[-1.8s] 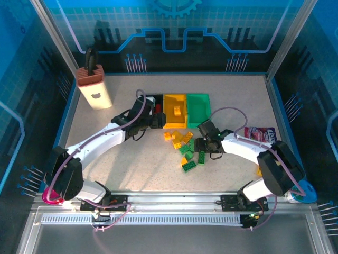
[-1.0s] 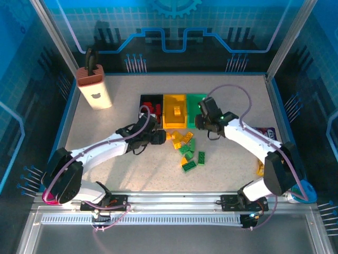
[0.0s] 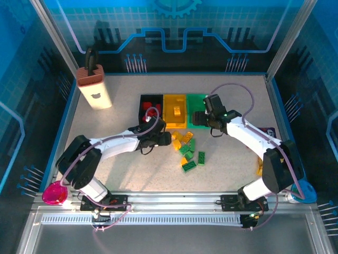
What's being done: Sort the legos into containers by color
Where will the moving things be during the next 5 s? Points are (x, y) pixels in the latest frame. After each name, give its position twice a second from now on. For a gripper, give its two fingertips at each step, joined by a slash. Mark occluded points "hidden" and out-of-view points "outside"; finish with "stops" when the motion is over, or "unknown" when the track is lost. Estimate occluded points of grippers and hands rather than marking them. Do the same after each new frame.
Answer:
robot's left gripper: (155, 139)/(167, 139) (160, 134)/(171, 134) (161, 135)/(168, 135) (159, 137)/(164, 137) (165, 117)/(171, 117) (168, 101)/(174, 100) (167, 99)/(180, 98) (163, 108)/(178, 108) (160, 134)/(174, 135) (168, 142)/(180, 143) (170, 143)/(181, 144)
robot's right gripper: (196, 119)/(211, 119) (198, 124)/(212, 125) (201, 125)/(215, 126) (201, 128)/(215, 129) (202, 129)/(216, 130) (205, 132)/(219, 134) (207, 136)/(221, 138) (205, 134)/(219, 135) (201, 129)/(215, 130) (200, 131)/(214, 131) (200, 133)/(215, 134)

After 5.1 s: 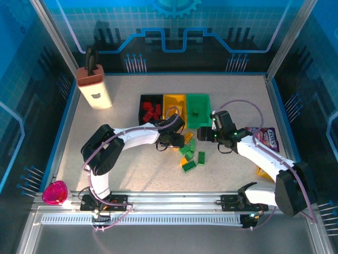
yellow lego brick: (177, 144) hidden hidden hidden hidden (173, 111) stops
long green lego brick: (192, 144) (192, 144) (192, 144) (192, 144) (192, 144) (192, 144) (192, 144) (194, 145) (197, 143) (203, 125) (207, 111)
robot's left gripper: (170, 143)/(180, 144) (171, 143)/(176, 143) (171, 115)/(176, 115) (167, 106)/(176, 106) (160, 112)/(172, 113) (156, 128)/(168, 129) (151, 145)/(163, 145) (151, 145)/(162, 145) (151, 143)/(163, 143) (155, 139)/(166, 139) (158, 146)/(169, 147)
robot's right gripper: (200, 133)/(214, 133) (200, 133)/(214, 134) (201, 135)/(215, 136) (202, 135)/(216, 136) (199, 139)/(212, 140) (192, 139)/(206, 139) (187, 141)/(198, 140) (190, 144)/(200, 143) (192, 145)/(197, 145) (201, 125)/(205, 125) (204, 107)/(208, 107)

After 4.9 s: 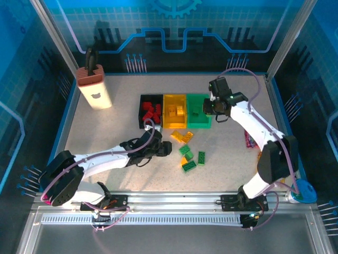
long green lego brick: (209, 111) (201, 112) (200, 115) stops
robot's left gripper: (157, 146)/(169, 146) (159, 149)/(171, 150) (165, 150)/(176, 153) (173, 150)/(183, 153) (177, 147)/(186, 151) (178, 146)/(187, 149) (179, 147)/(188, 151) (180, 146)/(187, 149) (176, 141)/(182, 144) (171, 105)/(177, 105) (172, 101)/(178, 101)
robot's right gripper: (206, 109)/(211, 109) (198, 104)/(206, 105) (199, 109)/(211, 109) (204, 124)/(215, 125) (206, 126)/(217, 127) (207, 127)/(218, 128) (210, 132)/(221, 134) (212, 134)/(222, 137) (212, 133)/(222, 136) (211, 134)/(221, 136) (211, 136)/(221, 138)

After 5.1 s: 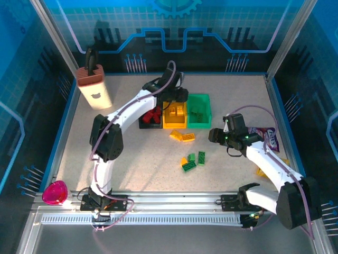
long green lego brick: (201, 158) (201, 158) (201, 158) (201, 158) (198, 157) (201, 155) (201, 127) (201, 112) (199, 114) stops
robot's left gripper: (178, 96)/(185, 97) (194, 104)/(200, 105) (189, 103)/(202, 105) (168, 123)/(181, 124) (160, 132)/(172, 134) (156, 143)/(168, 145) (164, 151)/(176, 156) (168, 160)/(179, 166) (172, 167)/(181, 173) (176, 171)/(186, 177) (181, 166)/(190, 172)
robot's right gripper: (211, 135)/(222, 138) (213, 136)/(224, 139) (206, 145)/(219, 147) (201, 157)/(213, 157) (197, 156)/(208, 156) (198, 154)/(203, 154) (199, 125)/(203, 125) (197, 111)/(201, 111) (192, 106)/(206, 106) (199, 112)/(213, 113) (204, 118)/(218, 119)

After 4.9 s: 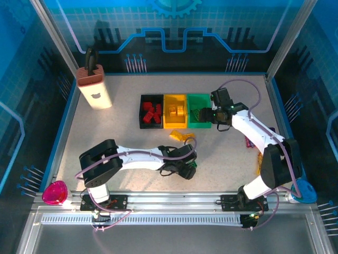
long green lego brick: (190, 167) hidden hidden hidden hidden hidden (201, 114) (200, 114) stops
robot's left gripper: (181, 167)/(190, 173) (181, 166)/(191, 172) (182, 166)/(191, 172) (183, 165)/(192, 172) (184, 165)/(189, 170) (191, 142)/(197, 146) (199, 109)/(204, 111) (195, 103)/(207, 107) (171, 115)/(184, 118) (154, 139)/(167, 141) (151, 144)/(163, 145)
robot's right gripper: (203, 117)/(217, 118) (206, 121)/(219, 123) (205, 122)/(219, 124) (208, 124)/(220, 126) (210, 125)/(223, 128) (215, 124)/(227, 128) (220, 125)/(232, 130) (212, 130)/(224, 133) (193, 142)/(205, 143) (187, 148)/(197, 149) (186, 149)/(194, 150)

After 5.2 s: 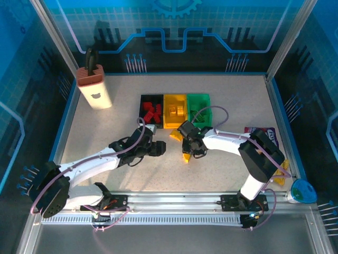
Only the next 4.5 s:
small yellow lego brick: (186, 157) (186, 157) (186, 157) (186, 157) hidden hidden hidden hidden (174, 105) (174, 103)
robot's left gripper: (151, 145)/(163, 146) (153, 146)/(165, 148) (163, 158)/(175, 162) (173, 158)/(185, 163) (182, 154)/(195, 159) (183, 154)/(189, 157) (175, 131)/(181, 132) (172, 100)/(178, 101) (163, 99)/(177, 100) (155, 114)/(170, 116)
robot's right gripper: (187, 150)/(193, 150) (189, 137)/(194, 137) (203, 104)/(208, 105) (199, 100)/(213, 102) (204, 105)/(218, 107) (207, 115)/(221, 119) (209, 123)/(223, 127) (204, 134)/(218, 136) (197, 137)/(212, 138) (188, 134)/(202, 134)

